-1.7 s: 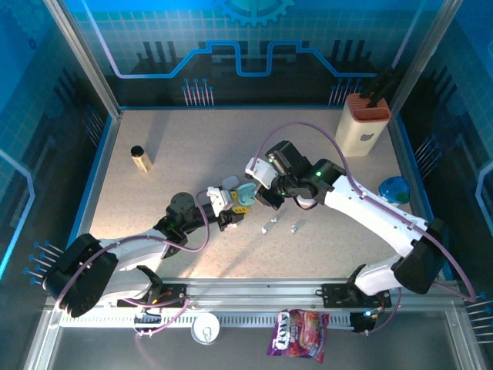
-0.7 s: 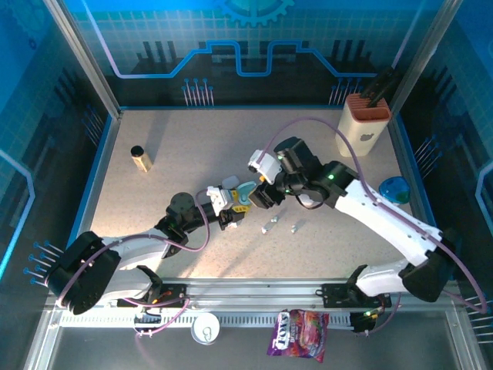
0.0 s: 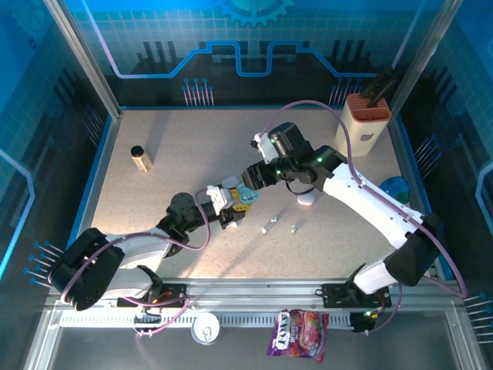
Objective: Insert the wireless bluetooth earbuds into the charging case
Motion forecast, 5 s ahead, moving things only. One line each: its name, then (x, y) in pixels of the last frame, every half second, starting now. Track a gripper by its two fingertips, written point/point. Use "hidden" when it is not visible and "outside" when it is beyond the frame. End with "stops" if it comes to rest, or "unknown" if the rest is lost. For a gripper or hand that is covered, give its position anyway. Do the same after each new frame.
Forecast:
blue charging case: (247, 193) (248, 193) (248, 191) (247, 190) (246, 189) (245, 187) (245, 186) (254, 184) (274, 181) (276, 181) (278, 179)
robot's left gripper: (247, 195)/(251, 203) (248, 194)/(251, 202) (248, 193)/(252, 201) (247, 192)/(251, 200) (246, 190)/(250, 198) (245, 186)/(249, 194) (245, 185)/(249, 193) (243, 184)/(251, 200) (237, 181)/(252, 205) (232, 181)/(250, 200) (232, 181)/(252, 196)
robot's right gripper: (246, 178)/(262, 170) (252, 181)/(269, 172) (256, 175)/(274, 170) (250, 174)/(268, 170) (250, 181)/(267, 180) (246, 189)/(254, 191) (248, 187)/(251, 188) (257, 184)/(260, 186) (279, 182)/(282, 184) (277, 179)/(280, 180) (278, 173)/(291, 180)

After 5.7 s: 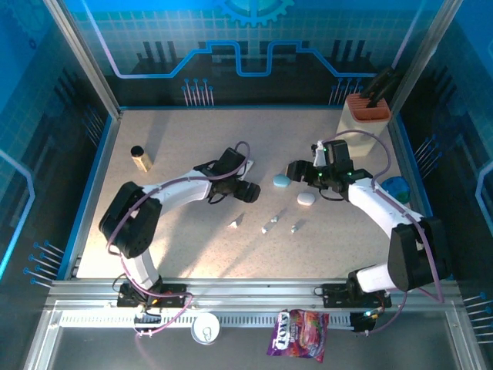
pale green charging case: hidden hidden hidden hidden (261, 194) (264, 195) (266, 193) (268, 186) (271, 175) stops
robot's left gripper: (236, 185)/(254, 193) (238, 188)/(255, 194) (242, 190)/(250, 193) (248, 190)/(255, 196) (261, 191)/(265, 200) (264, 193)/(267, 203) (264, 189)/(268, 208) (263, 176)/(272, 200) (267, 169)/(274, 191) (272, 169)/(276, 185) (273, 173)/(276, 183)
robot's right gripper: (289, 172)/(305, 176) (290, 173)/(306, 178) (292, 174)/(308, 178) (291, 177)/(305, 181) (277, 190)/(288, 195) (267, 198)/(275, 201) (267, 195)/(270, 196) (278, 182)/(279, 184) (280, 173)/(279, 175) stops

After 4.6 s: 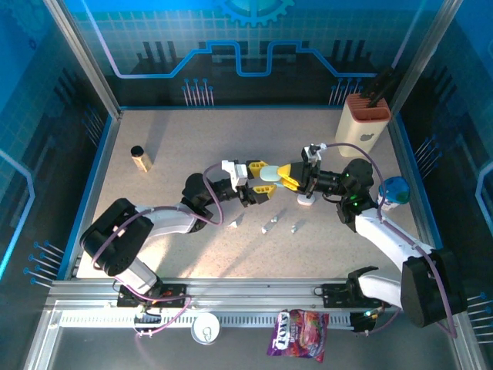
pale green charging case: (270, 173) (271, 175) (271, 180) (271, 183) (271, 183) (271, 183) (269, 181) (265, 180) (261, 180) (257, 180) (256, 180)
robot's left gripper: (272, 169)/(276, 185) (274, 173)/(276, 183) (273, 179)/(275, 188) (272, 183)/(273, 192) (272, 184)/(273, 193) (271, 185)/(273, 193) (271, 185)/(273, 193) (264, 182)/(266, 190) (259, 180)/(262, 189) stops
robot's right gripper: (279, 172)/(278, 175) (279, 173)/(278, 178) (278, 165)/(288, 166) (271, 190)/(287, 169) (273, 188)/(290, 166) (274, 180)/(292, 160) (280, 170)/(301, 153) (297, 196)/(311, 200) (280, 211)/(288, 215) (274, 215)/(282, 219) (271, 216)/(277, 219)

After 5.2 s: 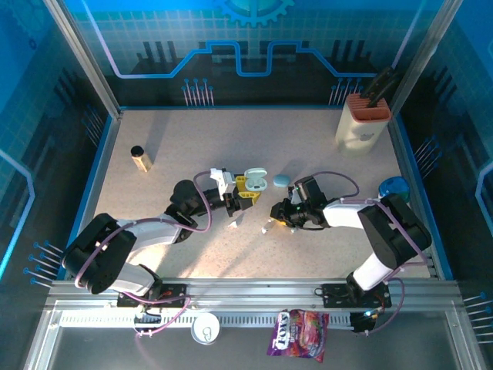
pale green charging case: (256, 180) (255, 179) (255, 176) (259, 178) (262, 182) (263, 185) (263, 186) stops
pale green earbud: (271, 220) (273, 216) (286, 209) hidden (269, 192) (265, 192) (261, 192) hidden (261, 191) stops
robot's right gripper: (271, 216)/(275, 219) (276, 214)/(277, 215) (293, 205)/(295, 206) (290, 193)/(291, 194) (277, 193)/(278, 194) (268, 184)/(269, 184) (264, 187)/(265, 187) (259, 185)/(269, 187) (292, 197)/(302, 200) (295, 221)/(304, 225) (287, 222)/(297, 224)

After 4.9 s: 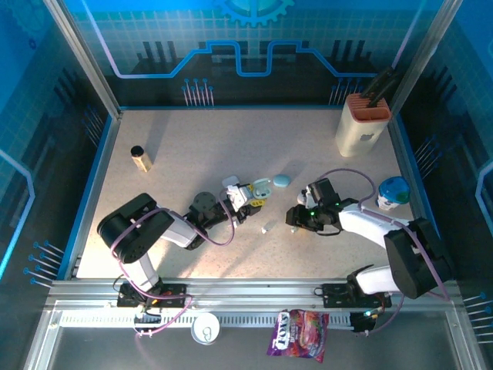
pale green charging case: (261, 189) (261, 188) (257, 186) (233, 175) (214, 168) (213, 168) (214, 169) (216, 172) (228, 181) (244, 189) (252, 195)
pale green earbud: (258, 193) (258, 193) (254, 191) (231, 181) (213, 173) (212, 174) (212, 174) (214, 177) (225, 186) (239, 193) (247, 199)
pale green earbud: (293, 229) hidden hidden (289, 234) (289, 234) (289, 234) (289, 234) hidden hidden (258, 197) (258, 200)
robot's left gripper: (260, 190)/(265, 198) (260, 189)/(265, 197) (257, 188)/(262, 196) (232, 177)/(238, 184) (215, 171)/(222, 176) (214, 171)/(221, 177) (214, 172)/(220, 177) (217, 175)/(223, 180) (227, 184)/(232, 191) (243, 193)/(246, 201) (255, 198)/(256, 207)
robot's right gripper: (288, 221)/(297, 223) (284, 232)/(293, 234) (285, 233)/(297, 235) (281, 225)/(291, 219) (284, 233)/(289, 227) (288, 234)/(292, 228) (288, 235)/(292, 229) (289, 232)/(291, 229) (285, 216)/(288, 213) (267, 203)/(270, 202) (259, 199)/(262, 198)

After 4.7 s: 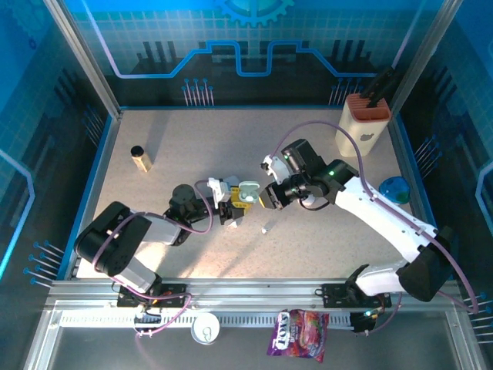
pale green charging case: (249, 192) (253, 197) (253, 197) (253, 196) (253, 196) (253, 196) (252, 194) (253, 190) (255, 187) stops
robot's left gripper: (249, 195)/(252, 203) (255, 200)/(257, 208) (256, 199)/(257, 207) (256, 198)/(257, 207) (255, 198)/(257, 206) (255, 197)/(257, 206) (255, 194)/(257, 202) (255, 187)/(257, 196) (256, 185)/(259, 194) (249, 181)/(256, 204) (228, 179)/(243, 203)
robot's right gripper: (262, 201)/(265, 199) (260, 199)/(262, 197) (259, 198)/(261, 197) (258, 199)/(262, 197) (258, 198)/(267, 192) (252, 183)/(258, 180) (256, 189)/(266, 184) (256, 191)/(264, 196) (255, 189)/(257, 192) (258, 186)/(260, 188) (259, 186)/(262, 187)

